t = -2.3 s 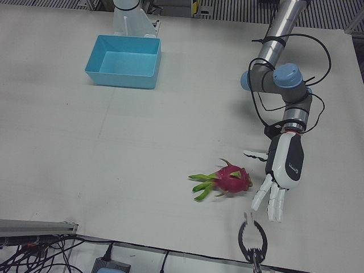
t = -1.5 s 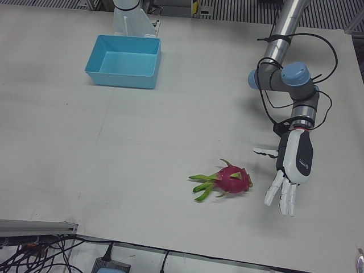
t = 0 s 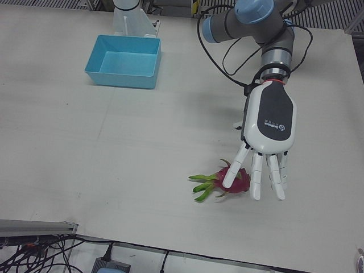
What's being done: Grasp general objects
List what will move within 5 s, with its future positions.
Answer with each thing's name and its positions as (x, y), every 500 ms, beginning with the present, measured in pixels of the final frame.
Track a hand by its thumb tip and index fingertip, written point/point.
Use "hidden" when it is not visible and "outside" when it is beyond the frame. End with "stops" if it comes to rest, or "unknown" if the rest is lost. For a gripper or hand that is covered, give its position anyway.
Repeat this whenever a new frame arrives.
white five-fingered robot hand: (234, 126)/(226, 185) (226, 134)/(216, 187) (217, 142)/(205, 189) (210, 150)/(196, 192) (215, 157)/(201, 200) (219, 162)/(207, 204) (222, 163)/(213, 201) (225, 165)/(219, 198) (224, 163)/(219, 202) (224, 162)/(219, 205) (224, 160)/(219, 209)

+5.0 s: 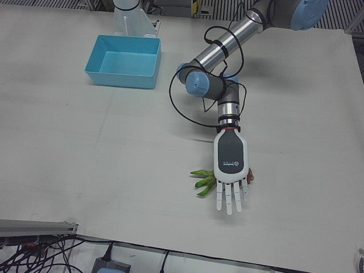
pink dragon fruit with green leaves: (226, 177) (227, 176) (229, 176) (230, 177) (230, 177) (230, 177) (224, 170) (214, 160) (204, 150) (180, 138) (155, 117)
white five-fingered robot hand: (224, 160)/(219, 209) (229, 160)/(222, 210) (229, 161)/(225, 210) (230, 163)/(227, 209) (230, 164)/(227, 203) (230, 165)/(227, 196) (225, 159)/(220, 186) (218, 149)/(210, 176) (210, 139)/(199, 166) (187, 124)/(171, 155) (162, 104)/(141, 132)

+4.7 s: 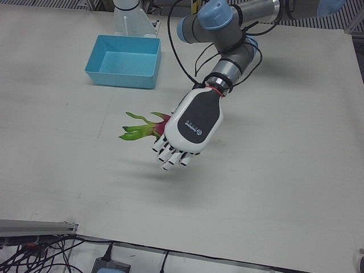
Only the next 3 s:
pink dragon fruit with green leaves: (168, 133) (145, 105) (122, 77) (111, 57) (110, 43) (110, 33) (110, 30)
white five-fingered robot hand: (175, 117)/(156, 150) (152, 94)/(129, 118) (129, 71)/(103, 86) (120, 54)/(91, 63) (120, 42)/(89, 47) (119, 34)/(89, 36) (119, 31)/(88, 31)

